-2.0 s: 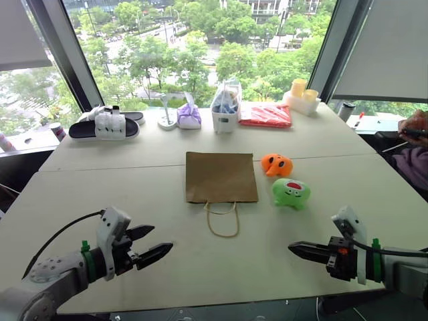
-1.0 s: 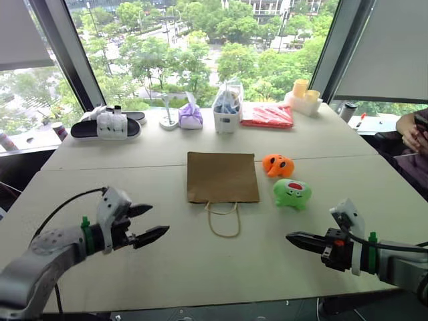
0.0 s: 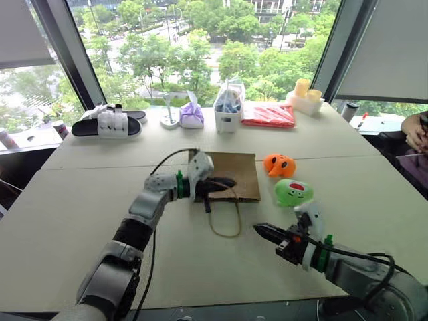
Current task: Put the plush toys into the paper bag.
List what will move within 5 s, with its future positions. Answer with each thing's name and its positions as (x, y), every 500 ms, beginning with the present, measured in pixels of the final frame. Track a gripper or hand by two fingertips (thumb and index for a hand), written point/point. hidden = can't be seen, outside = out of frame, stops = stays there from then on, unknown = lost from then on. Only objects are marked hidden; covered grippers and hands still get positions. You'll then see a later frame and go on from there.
brown paper bag: (224, 178) (219, 180) (221, 179) (221, 178) (220, 184) (219, 186) (221, 186) (219, 184) stops
green plush toy: (294, 194) (285, 192) (285, 192) (285, 192) (285, 192) (283, 191) (284, 191) (250, 201) (222, 191) stops
orange plush toy: (280, 165) (270, 163) stops
left gripper: (235, 181)/(236, 185) (240, 154)/(241, 156) (245, 139)/(245, 141) (246, 132)/(246, 134) (240, 141)/(240, 143) (239, 146)/(239, 148) (238, 146)/(238, 148) (238, 143)/(238, 145) (236, 133)/(237, 135) (226, 130)/(227, 132) (223, 134)/(224, 136)
right gripper: (253, 226)/(255, 225) (217, 189)/(219, 187) (215, 187)/(221, 183) (220, 192)/(238, 181) (228, 197)/(252, 183) (269, 193)/(286, 182) (284, 188)/(292, 182) (251, 197)/(258, 192) (220, 184)/(229, 177) (236, 200)/(255, 187) (265, 151)/(276, 152)
hand on the left: (424, 132)/(423, 146) (407, 127)/(406, 138) (409, 128)/(407, 140) (410, 129)/(409, 140) (412, 130)/(410, 141) (410, 129)/(407, 140) (411, 131)/(409, 142) (410, 129)/(407, 140) (412, 130)/(409, 141) (412, 130)/(411, 142) (409, 130)/(407, 142)

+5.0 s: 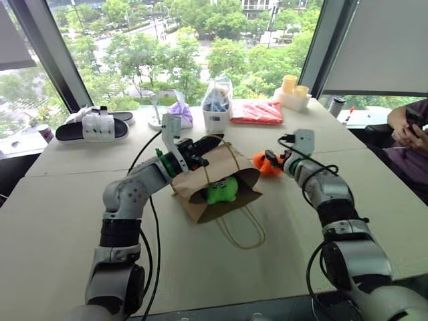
brown paper bag: (217, 183) (217, 181) (216, 180) (217, 177) (216, 173) (218, 173) (220, 175) (223, 177) (227, 181) (233, 185) (228, 184)
green plush toy: (221, 191) (221, 187) (219, 183) (221, 181) (215, 176) (216, 176) (217, 177) (219, 178) hidden hidden hidden
orange plush toy: (268, 163) (275, 167) (282, 172) (236, 179) (225, 176) (227, 178) (228, 179) (229, 181) (230, 183) (231, 186) (225, 184)
left gripper: (223, 134)/(224, 136) (224, 125)/(225, 127) (226, 113)/(227, 115) (224, 108)/(225, 110) (214, 102)/(215, 104) (212, 102)/(214, 104) (217, 105)/(219, 107) (223, 108)/(224, 110) (219, 117)/(220, 119) (216, 127)/(217, 129) (202, 140)/(203, 141)
right gripper: (265, 151)/(276, 152) (270, 165)/(279, 161) (280, 172)/(286, 167) (232, 179)/(240, 173) (227, 176)/(239, 166) (246, 183)/(262, 171) (259, 197)/(268, 191) (272, 211)/(274, 211) (278, 187)/(281, 184) (283, 169)/(287, 164) (277, 175)/(281, 171)
hand on the left: (409, 130)/(407, 142) (409, 128)/(406, 139) (406, 126)/(403, 137) (409, 129)/(405, 141) (411, 130)/(408, 142) (411, 131)/(410, 143) (406, 131)/(408, 143) (401, 130)/(406, 144) (394, 131)/(401, 145) (391, 132)/(398, 146) (385, 131)/(394, 146)
hand on the right: (414, 125)/(406, 134) (414, 125)/(406, 134) (410, 125)/(402, 132) (414, 128)/(405, 136) (415, 129)/(407, 136) (414, 133)/(406, 138) (408, 135)/(399, 141) (402, 137)/(392, 144) (397, 137)/(387, 144) (394, 139)/(385, 146) (390, 138)/(382, 146)

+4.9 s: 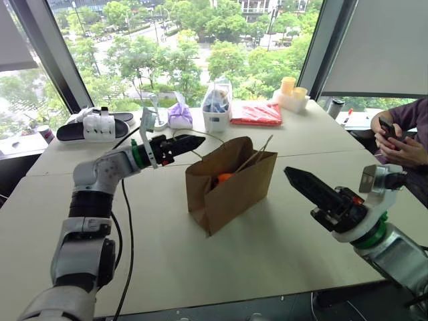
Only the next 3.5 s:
brown paper bag: (230, 185) (221, 181) (221, 181) (226, 181) (230, 181) (238, 169) (247, 177) (249, 187)
left gripper: (205, 137)/(205, 139) (192, 149)/(193, 151) (171, 171)/(179, 175) (188, 176)/(195, 180) (206, 182)/(210, 185) (213, 171)/(217, 173) (219, 174)/(222, 183) (224, 175)/(225, 199)
right gripper: (284, 171)/(287, 167) (250, 195)/(259, 191) (243, 196)/(249, 193) (236, 194)/(241, 191) (229, 193)/(233, 190) (242, 205)/(245, 203) (255, 223)/(258, 220) (257, 229)/(260, 227)
hand on the left: (385, 131)/(393, 146) (389, 130)/(398, 145) (397, 127)/(404, 141) (400, 125)/(406, 138) (404, 122)/(407, 135) (405, 119)/(407, 132) (403, 118)/(405, 130) (401, 117)/(403, 130)
hand on the right: (389, 138)/(381, 146) (395, 138)/(386, 145) (403, 135)/(394, 141) (407, 132)/(398, 139) (411, 130)/(401, 136) (410, 130)/(401, 135) (407, 130)/(400, 136) (405, 130)/(399, 136)

